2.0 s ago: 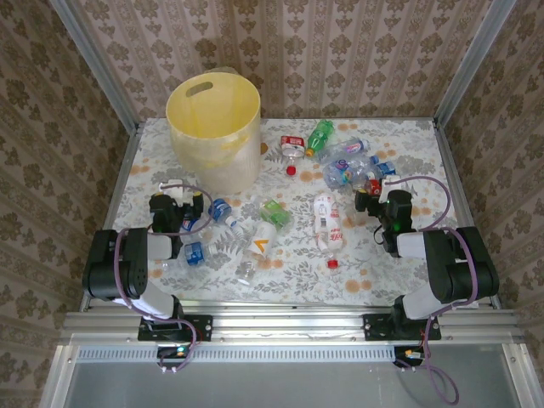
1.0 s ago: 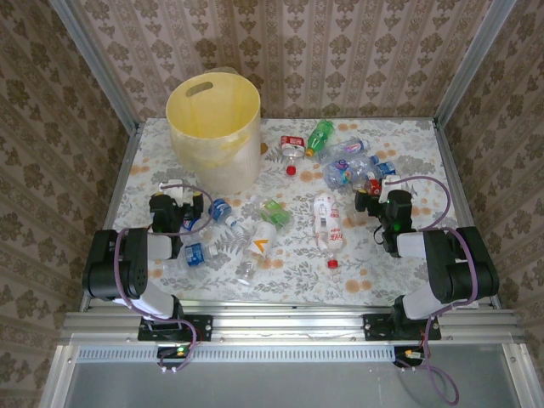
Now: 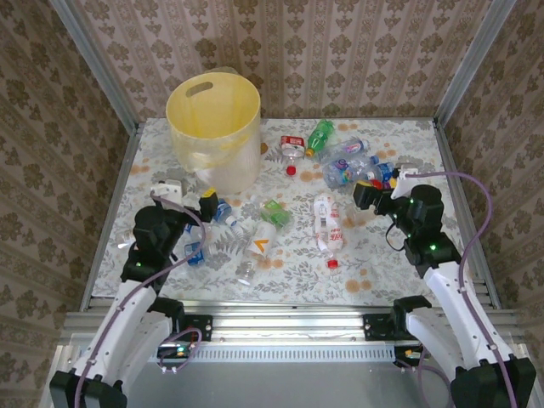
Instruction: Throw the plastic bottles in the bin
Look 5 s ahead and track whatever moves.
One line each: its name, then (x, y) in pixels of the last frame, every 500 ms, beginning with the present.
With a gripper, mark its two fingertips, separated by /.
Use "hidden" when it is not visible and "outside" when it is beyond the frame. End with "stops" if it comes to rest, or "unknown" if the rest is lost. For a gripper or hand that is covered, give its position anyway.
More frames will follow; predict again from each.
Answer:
yellow bin: (214, 133) (214, 133) (214, 133) (214, 133) (207, 131) (196, 129) stops
robot's left gripper: (179, 184)/(211, 188) (212, 196)/(241, 204) (212, 204)/(241, 208) (204, 201)/(232, 200) (205, 198)/(232, 197) (209, 198)/(235, 197) (211, 199)/(237, 197) (211, 199)/(237, 197) (209, 201)/(235, 199) (205, 202)/(231, 200) (203, 203)/(229, 201)
robot's right gripper: (360, 182)/(391, 180) (325, 193)/(352, 188) (306, 190)/(331, 186) (280, 159)/(294, 159) (257, 144)/(268, 146) (243, 141)/(259, 142) (248, 148)/(268, 147) (251, 149)/(270, 150) (248, 144)/(264, 148) (247, 147)/(260, 151) (246, 148)/(260, 151)

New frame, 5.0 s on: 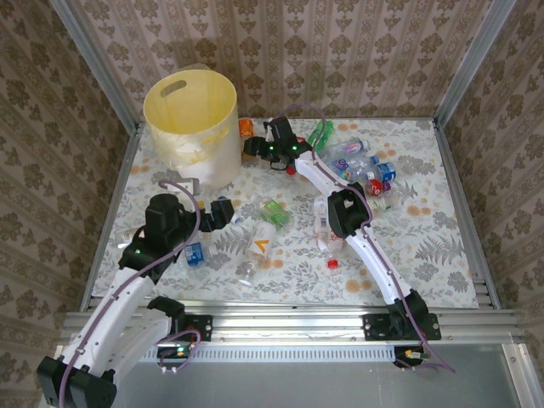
orange-label bottle: (247, 137) (249, 137) (250, 136) (250, 141) (256, 154) (260, 162) (261, 163) (263, 161) (267, 156) (243, 140) (199, 120)
robot's left gripper: (203, 203)/(229, 201) (202, 202)/(228, 200) (201, 202)/(227, 200) (201, 203)/(227, 201) (201, 203)/(227, 201) (202, 205)/(227, 203) (202, 207)/(227, 205) (201, 210)/(226, 208) (196, 215)/(222, 213) (172, 210)/(201, 206) (160, 216)/(190, 207)
robot's right gripper: (246, 148)/(260, 151) (243, 149)/(255, 153) (245, 149)/(253, 154) (246, 152)/(252, 156) (252, 172)/(258, 174) (257, 182)/(275, 186) (264, 179)/(284, 181) (272, 182)/(281, 182) (277, 188)/(286, 187) (263, 148)/(273, 143) (222, 134)/(232, 127)

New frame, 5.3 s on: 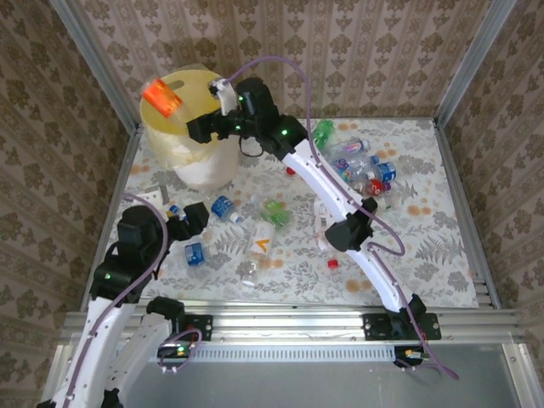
clear bottle with blue cap: (196, 227) (196, 227) (196, 227) (196, 227) (193, 227) (190, 228) (181, 219) (165, 196) (149, 174) (153, 162) (157, 197)
blue-label bottle with white cap: (189, 256) (189, 256) (189, 256) (189, 256) (188, 257) (188, 259) (188, 258) (190, 252) (192, 246) (191, 247) (195, 276)
robot's left gripper: (171, 213)/(200, 205) (168, 216)/(198, 206) (168, 205)/(195, 193) (161, 236)/(190, 222) (172, 228)/(197, 211) (180, 230)/(200, 214) (186, 226)/(198, 216) (171, 200)/(184, 192) (148, 177)/(162, 176) (135, 101)/(165, 90) (111, 152)/(141, 135)
robot's right gripper: (190, 123)/(212, 111) (229, 133)/(254, 119) (273, 192)/(298, 180) (281, 217)/(306, 208) (288, 225)/(313, 215) (295, 237)/(320, 227) (299, 239)/(324, 229) (302, 236)/(327, 225) (304, 232)/(330, 221) stops

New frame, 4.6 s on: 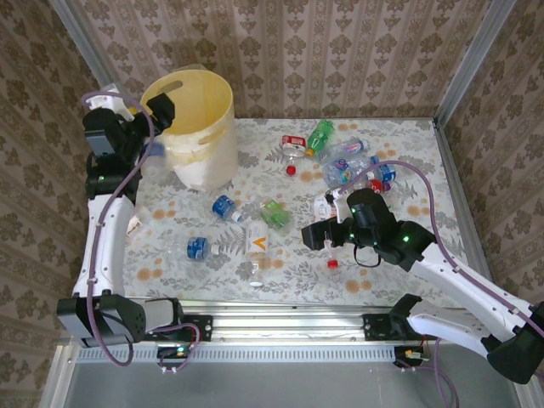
clear bottle with blue cap: (155, 160) (158, 206) (177, 210) hidden hidden (181, 213) (182, 211) (177, 199) (168, 158) (163, 124) hidden
blue-label bottle with white cap: (191, 247) (196, 283) (194, 283) (188, 267) (183, 254) (180, 248) (181, 251) stops
clear bottle with peach label: (128, 230) (130, 234) hidden hidden hidden hidden hidden hidden hidden (138, 235) (138, 235)
robot's left gripper: (134, 108)/(162, 94) (117, 171)/(147, 153) (141, 222)/(171, 205) (181, 243)/(215, 241) (160, 224)/(191, 219) (168, 216)/(191, 211) (176, 216)/(192, 212) (174, 207)/(188, 203) (168, 206)/(183, 200) (139, 100)/(164, 85) (102, 160)/(133, 139)
robot's right gripper: (304, 230)/(330, 219) (304, 231)/(330, 221) (300, 233)/(325, 222) stops

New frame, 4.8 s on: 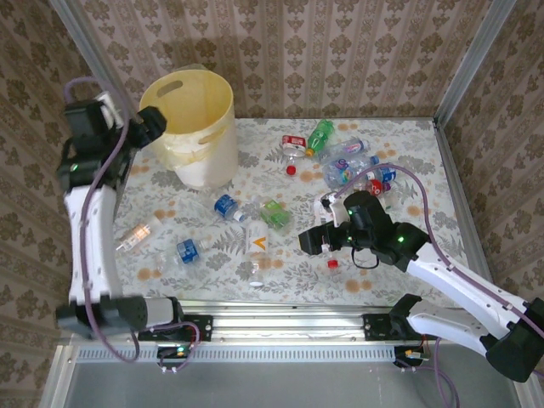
clear bottle with peach label: (138, 235) (138, 235) (136, 234) (135, 232) (134, 231) (134, 230) (137, 230) (142, 228) (150, 225) (150, 214) (144, 194)
robot's left gripper: (130, 136)/(157, 116) (121, 221)/(149, 198) (130, 252)/(147, 223) (130, 254)/(130, 222) (125, 256)/(118, 225) (125, 248)/(119, 218) (133, 248)/(129, 220) (137, 239)/(138, 223) (146, 232)/(150, 217) (145, 217)/(152, 203) (136, 200)/(146, 187)
robot's right gripper: (300, 237)/(324, 226) (299, 238)/(323, 227) (300, 241)/(323, 230) (299, 245)/(321, 233) (298, 246)/(320, 235) (297, 248)/(320, 236) (297, 248)/(320, 237) (298, 250)/(321, 238) (300, 251)/(322, 240) (302, 251)/(325, 239) (305, 249)/(328, 237)

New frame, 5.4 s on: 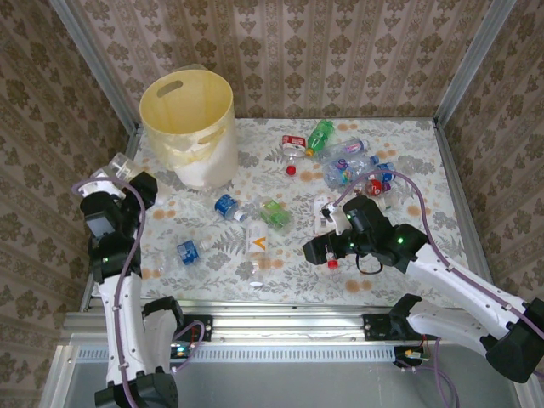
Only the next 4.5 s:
clear bottle with peach label: (140, 178) (134, 161) (136, 135) (175, 117) hidden hidden hidden hidden hidden hidden
robot's left gripper: (133, 183)/(145, 173) (129, 164)/(143, 158) (132, 132)/(145, 128) (147, 107)/(174, 92) (120, 130)/(151, 118) (153, 204)/(182, 190) (168, 230)/(191, 210) (173, 249)/(182, 220) (172, 272)/(172, 239) (169, 270)/(168, 237)

